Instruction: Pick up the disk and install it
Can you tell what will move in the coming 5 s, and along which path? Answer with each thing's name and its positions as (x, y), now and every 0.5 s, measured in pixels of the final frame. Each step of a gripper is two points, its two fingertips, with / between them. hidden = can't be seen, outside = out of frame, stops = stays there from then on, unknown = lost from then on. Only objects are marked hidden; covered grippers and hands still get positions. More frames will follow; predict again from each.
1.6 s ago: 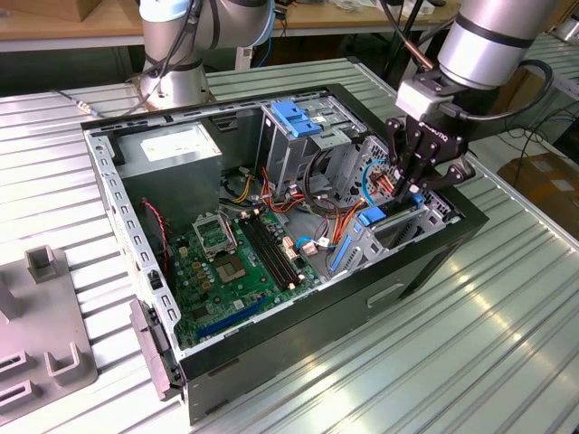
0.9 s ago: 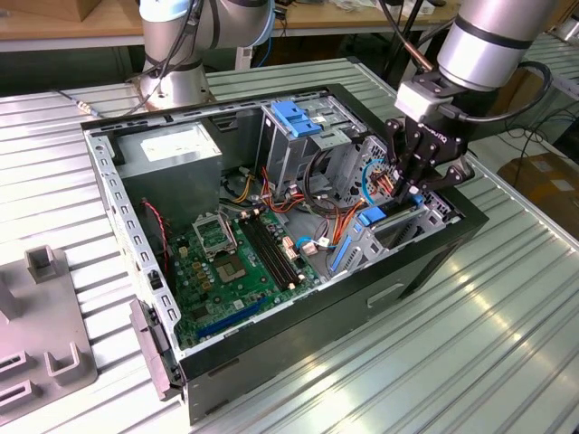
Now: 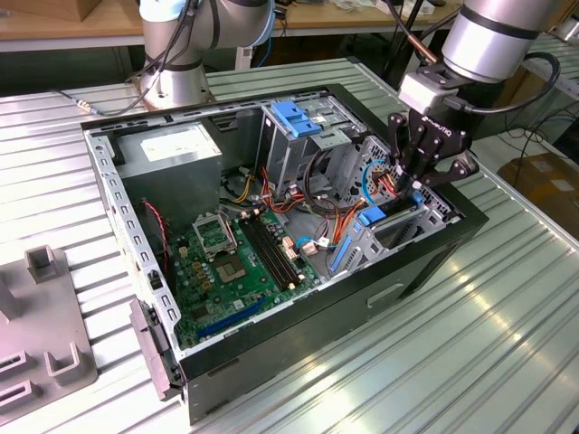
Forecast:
gripper: (402, 188)/(409, 194) (405, 190)/(406, 191) (406, 190)/(406, 190) (406, 190)/(406, 190) (406, 189)/(406, 189) (408, 185)/(408, 186) (411, 181)/(411, 181) (413, 177)/(413, 177) (414, 177)/(414, 177) (413, 176)/(413, 176) (409, 172)/(409, 172)

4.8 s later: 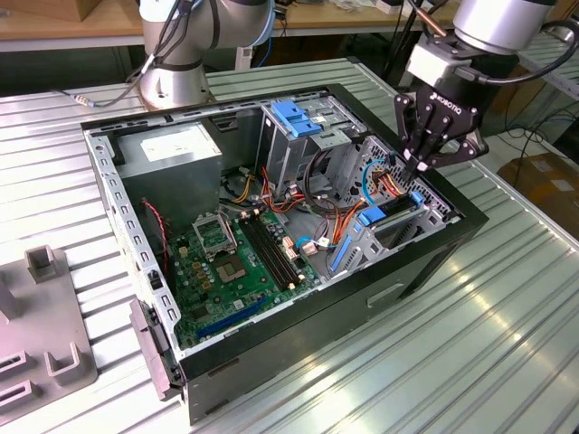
gripper: (411, 175)/(411, 175) (407, 168)/(407, 168) (404, 159)/(404, 159) (400, 153)/(400, 153) (393, 150)/(393, 150) (390, 152)/(393, 153) (387, 152)/(395, 157) (387, 155)/(393, 159) (390, 158)/(390, 158) (386, 157)/(394, 162) (387, 158)/(394, 163)

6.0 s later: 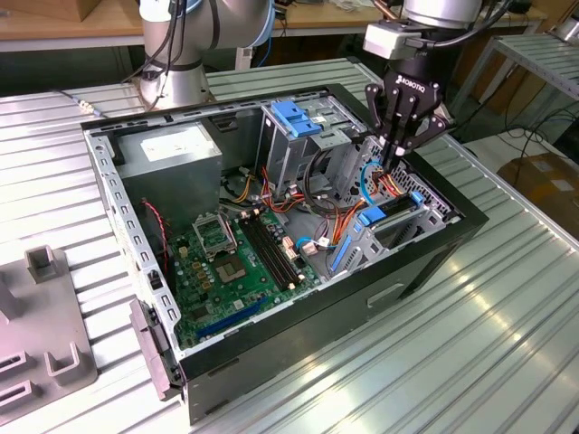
gripper: (390, 163)/(393, 165) (389, 166)/(392, 168) (390, 169)/(393, 171) (390, 169)/(393, 171) (390, 169)/(393, 171) (389, 169)/(393, 171) (389, 169)/(393, 171) (386, 167)/(389, 170) (386, 169)/(389, 172) (390, 175)/(393, 178) (393, 178)/(396, 181)

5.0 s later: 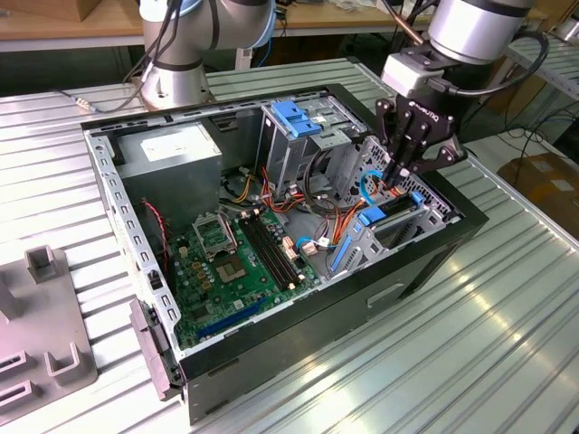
gripper: (393, 178)/(396, 181) (394, 179)/(397, 182) (397, 184)/(400, 187) (398, 186)/(401, 189) (399, 189)/(402, 193) (397, 191)/(400, 194) stops

